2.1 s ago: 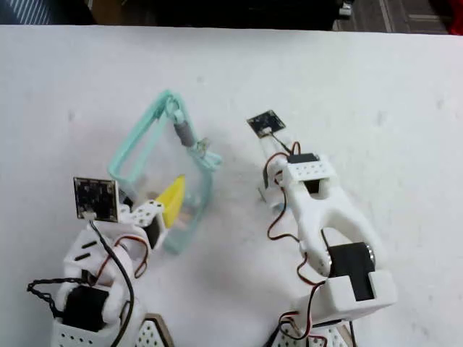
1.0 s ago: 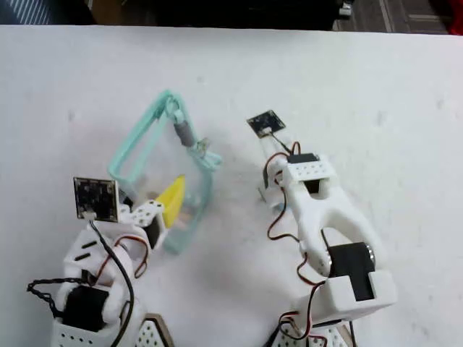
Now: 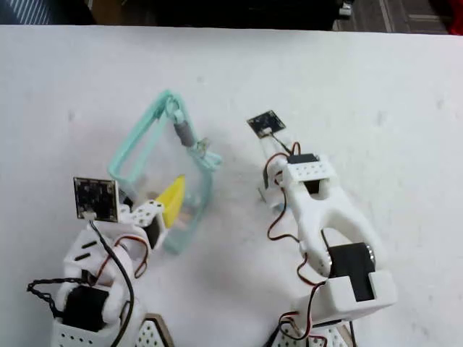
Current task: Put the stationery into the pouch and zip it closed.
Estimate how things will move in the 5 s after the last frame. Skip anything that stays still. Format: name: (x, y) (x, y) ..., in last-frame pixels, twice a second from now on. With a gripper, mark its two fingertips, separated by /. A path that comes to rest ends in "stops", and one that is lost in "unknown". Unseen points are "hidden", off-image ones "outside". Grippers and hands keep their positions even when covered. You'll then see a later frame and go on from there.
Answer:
translucent zipper pouch with teal trim: (166, 172) (166, 172) (166, 172) (166, 172) (166, 172) (166, 172) (167, 172) (185, 176) (190, 176) stops
light blue eraser: (279, 201) (279, 201) (279, 201) (279, 201) (279, 201) (279, 201) (279, 201) (297, 135) (260, 139) (222, 145) (188, 146)
left gripper: (169, 171)/(183, 175) (169, 171)/(183, 175) (169, 171)/(183, 175) (169, 171)/(183, 175) (169, 171)/(183, 175) (169, 171)/(183, 175) (171, 171)/(184, 176) (197, 187)/(206, 193) (205, 191)/(213, 198) stops
right gripper: (271, 204)/(287, 197) (271, 204)/(287, 197) (271, 204)/(287, 197) (271, 204)/(287, 197) (271, 204)/(287, 197) (271, 204)/(287, 197) (271, 204)/(287, 197) (291, 135)/(308, 128) (244, 136)/(264, 121) (204, 142)/(225, 126) (172, 144)/(190, 131)

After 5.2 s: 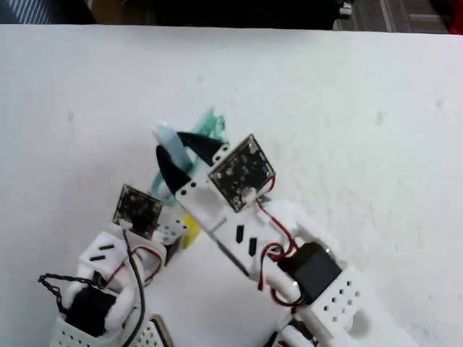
translucent zipper pouch with teal trim: (190, 176) (190, 176) (190, 176) (190, 176) (190, 176) (190, 176) (195, 175) (200, 173) (205, 172) (235, 158) (243, 183)
left gripper: (205, 193)/(213, 200) (205, 194)/(213, 201) (205, 194)/(213, 202) (205, 194)/(213, 202) (205, 194)/(212, 202) (205, 193)/(212, 200) (196, 194)/(215, 207) (187, 195)/(218, 214) (178, 196)/(221, 221) (140, 178)/(184, 188) (102, 163)/(144, 157)
right gripper: (158, 145)/(176, 132) (164, 146)/(196, 119) (167, 141)/(193, 118) (170, 131)/(176, 124) (140, 116)/(146, 109) (170, 121)/(176, 116) (181, 130)/(188, 125) (191, 138)/(199, 134) (202, 147)/(210, 143) (234, 141)/(240, 135) (244, 187)/(246, 179)

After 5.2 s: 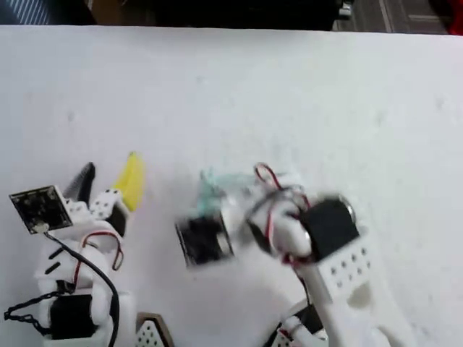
translucent zipper pouch with teal trim: (245, 201) (256, 220) (255, 206) (243, 186) (231, 166) (241, 187) stops
left gripper: (92, 162)/(134, 151) (210, 196)/(245, 220) (213, 216)/(247, 247) (171, 193)/(210, 214) (130, 170)/(173, 181) (143, 149)/(182, 157) (150, 185)/(192, 201) (189, 182)/(217, 216) (219, 231)/(252, 265) (177, 206)/(209, 237) (188, 200)/(218, 230)
right gripper: (249, 210)/(251, 202) (263, 247)/(265, 237) (259, 227)/(260, 218) (257, 199)/(260, 188) (255, 171)/(261, 158) (251, 200)/(253, 185) (256, 197)/(259, 182) (252, 200)/(254, 186) stops

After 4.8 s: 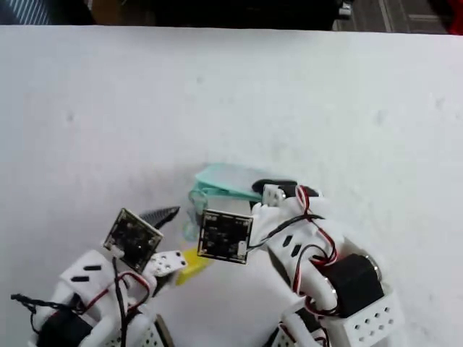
translucent zipper pouch with teal trim: (243, 187) (243, 187) (241, 187) (242, 185) (243, 184) (248, 197) (253, 204) (255, 207) (253, 208) (251, 205) (252, 200)
left gripper: (179, 207)/(218, 251) (200, 189)/(218, 198) (216, 221)/(243, 244) (195, 216)/(227, 250) (148, 191)/(184, 218) (145, 179)/(183, 205) (166, 194)/(200, 236) (188, 199)/(219, 250) (210, 197)/(235, 250) (228, 199)/(236, 243) (231, 201)/(231, 232)
right gripper: (250, 201)/(252, 187) (250, 201)/(252, 187) (248, 202)/(249, 187) (249, 199)/(251, 185) (251, 199)/(253, 184) (260, 211)/(260, 195) (264, 220)/(265, 206) (266, 223)/(267, 210) (264, 226)/(264, 213) (262, 223)/(261, 207) (259, 220)/(264, 186)

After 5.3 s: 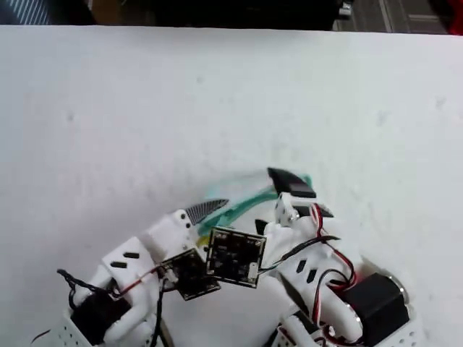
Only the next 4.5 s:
translucent zipper pouch with teal trim: (253, 197) (245, 184) (228, 170) (215, 159) stops
left gripper: (229, 200)/(229, 226) (225, 189)/(229, 203) (207, 179)/(215, 187) (193, 171)/(203, 175) (193, 171)/(203, 175) (193, 171)/(202, 175) (192, 171)/(202, 175) (192, 170)/(202, 174) (192, 170)/(201, 175) (196, 173)/(206, 184)
right gripper: (256, 220)/(268, 168) (306, 165)/(342, 136) (262, 170)/(290, 144) (224, 176)/(246, 152) (214, 182)/(233, 159) (203, 189)/(219, 166) (195, 194)/(209, 172) (196, 194)/(209, 171) (196, 193)/(207, 177) (202, 174)/(211, 163)

